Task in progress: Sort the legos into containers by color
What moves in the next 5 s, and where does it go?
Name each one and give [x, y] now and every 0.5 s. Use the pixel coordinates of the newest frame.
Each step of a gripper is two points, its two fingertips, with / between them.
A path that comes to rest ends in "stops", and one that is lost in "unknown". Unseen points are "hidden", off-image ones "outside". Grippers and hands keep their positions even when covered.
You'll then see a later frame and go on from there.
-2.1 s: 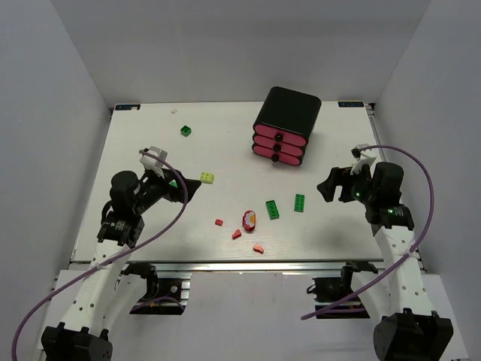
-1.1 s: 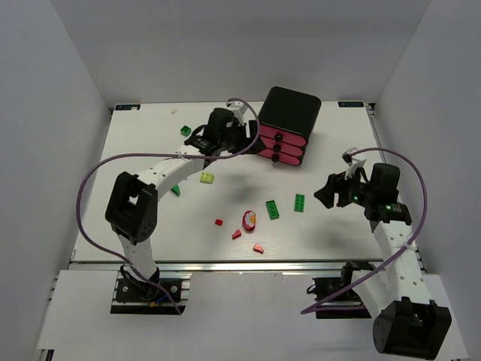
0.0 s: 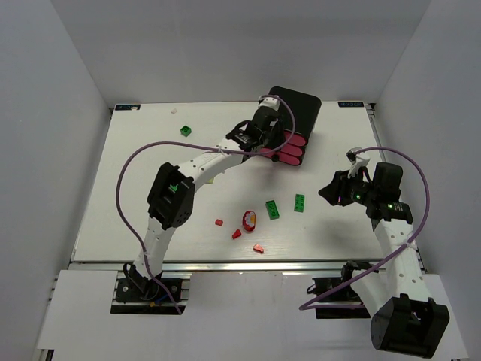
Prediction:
red oval lego with flower print: [249, 220] [249, 220] [249, 220] [249, 220] [249, 220] [249, 220] [249, 220] hidden hidden hidden [241, 155]
robot's left gripper: [273, 138]/[284, 139] [274, 140]/[282, 141] [265, 153]/[275, 154] [258, 154]/[277, 156] [206, 163]/[223, 167] [163, 172]/[190, 173] [149, 174]/[176, 171] [147, 174]/[175, 170] [146, 174]/[174, 170] [148, 174]/[172, 171] [160, 170]/[187, 172]
robot's right gripper: [319, 191]/[327, 188] [320, 190]/[327, 188] [319, 191]/[328, 188] [310, 199]/[324, 190] [294, 211]/[302, 200] [263, 221]/[266, 200] [257, 219]/[243, 200] [257, 224]/[240, 213] [252, 224]/[242, 218] [242, 212]/[235, 202] [250, 148]/[256, 137]

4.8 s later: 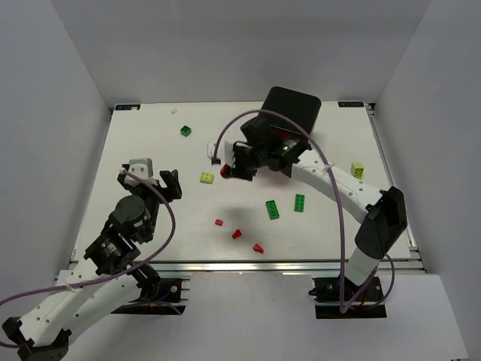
red oval lego with flower print: [226, 171] [257, 140] hidden [270, 141] [271, 142] [271, 143] [270, 144] [270, 144] stops
robot's left gripper: [151, 171]/[176, 170] [172, 172]/[198, 177] [177, 173]/[203, 179] [191, 177]/[211, 184] [206, 200]/[225, 201] [209, 223]/[224, 214] [216, 229]/[227, 219] [220, 226]/[228, 218] [213, 224]/[221, 217] [216, 219]/[223, 213] [215, 220]/[223, 215]
robot's right gripper: [232, 175]/[232, 162] [271, 134]/[278, 124] [270, 138]/[276, 128] [269, 135]/[276, 124] [269, 189]/[274, 168] [280, 183]/[281, 181] [286, 180]/[287, 178] [289, 178]/[290, 177] [291, 178]/[292, 177] stops

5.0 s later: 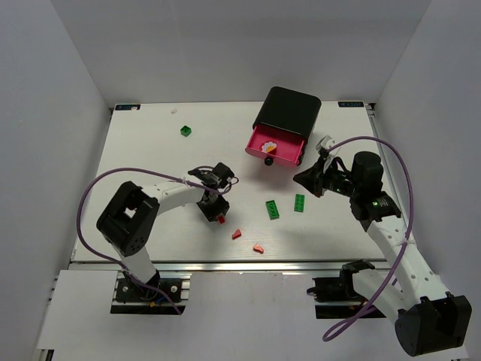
small red square lego: [221, 220] [221, 220] [227, 206] hidden hidden [265, 142] stops
robot's left gripper: [216, 220]/[223, 215] [217, 220]/[221, 218] [222, 210]/[225, 209] [260, 130]/[264, 130] [270, 129]/[274, 129] [265, 129]/[280, 126] [214, 149]/[234, 152] [182, 183]/[205, 187] [174, 181]/[199, 183] [172, 180]/[197, 182] [184, 181]/[208, 187]
robot's right gripper: [293, 177]/[294, 176] [294, 176]/[294, 176] [294, 177]/[298, 172] [303, 170]/[303, 170] [305, 168]/[305, 168] [296, 180]/[303, 170] [278, 229]/[276, 211] [263, 250]/[261, 235] [261, 257]/[261, 242] [257, 250]/[257, 247] [260, 225]/[260, 223]

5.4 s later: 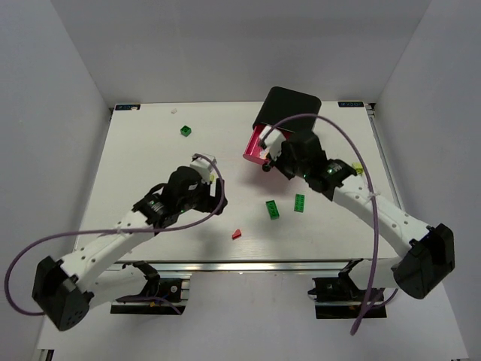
red wedge lego: [237, 234] [237, 234] [237, 234] [237, 234] [237, 234] hidden hidden hidden [275, 163] hidden hidden
robot's left gripper: [205, 195]/[226, 202] [216, 214]/[237, 219] [224, 223]/[245, 229] [230, 230]/[244, 237] [235, 230]/[243, 234] [245, 213]/[250, 215] [279, 140]/[284, 141] [275, 140]/[294, 142] [234, 153]/[234, 153] [187, 178]/[212, 182] [177, 175]/[204, 178]
robot's right gripper: [276, 163]/[278, 161] [281, 144]/[288, 137] [292, 146]/[292, 146] [292, 172]/[292, 172] [298, 169]/[298, 169] [303, 167]/[303, 167] [307, 165]/[308, 164] [305, 168]/[309, 164] [288, 195]/[288, 195] [280, 179]/[280, 179] [282, 170]/[282, 170]

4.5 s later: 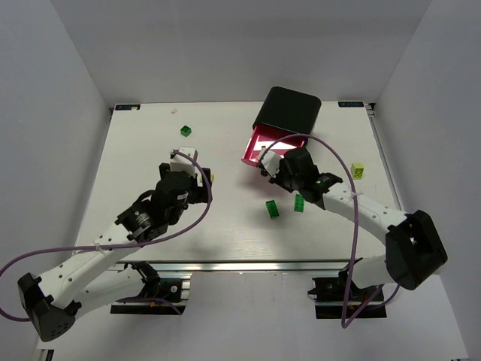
pink drawer with black knob: [273, 150] [278, 144] [281, 140] [282, 139] [282, 138] [282, 138] [283, 135] [284, 130] stops
robot's left gripper: [184, 178]/[210, 181] [177, 176]/[204, 178] [177, 175]/[204, 178] [178, 175]/[205, 178] [178, 175]/[205, 179] [178, 175]/[205, 179] [178, 175]/[205, 179] [178, 175]/[205, 179] [180, 177]/[207, 181] [193, 179]/[215, 185] [246, 179]/[258, 182]
robot's right gripper: [281, 176]/[281, 176] [282, 167]/[282, 167] [274, 151]/[274, 151] [284, 136]/[284, 136] [282, 131]/[282, 131] [279, 165]/[279, 165] [288, 150]/[288, 150] [288, 144]/[288, 144] [291, 135]/[291, 135] [284, 145]/[284, 144] [304, 150]/[304, 150]

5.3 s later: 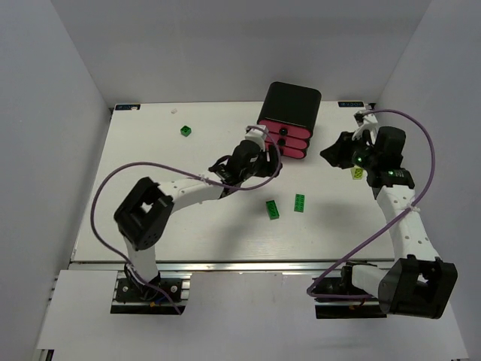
robot's left gripper: [265, 163]/[281, 165] [278, 146]/[294, 149] [276, 143]/[291, 145] [278, 141]/[286, 142] [271, 153]/[278, 154] [260, 155]/[278, 157] [238, 148]/[242, 149] [190, 167]/[213, 172] [190, 167]/[213, 173] [190, 168]/[213, 174] [194, 170]/[216, 177]
robot's right gripper: [320, 152]/[326, 151] [318, 156]/[325, 154] [320, 156]/[326, 154] [320, 157]/[326, 155] [319, 158]/[326, 155] [319, 159]/[330, 155] [344, 157]/[345, 157] [346, 166]/[364, 165] [352, 169]/[369, 168] [352, 171]/[366, 170] [353, 173]/[361, 172]

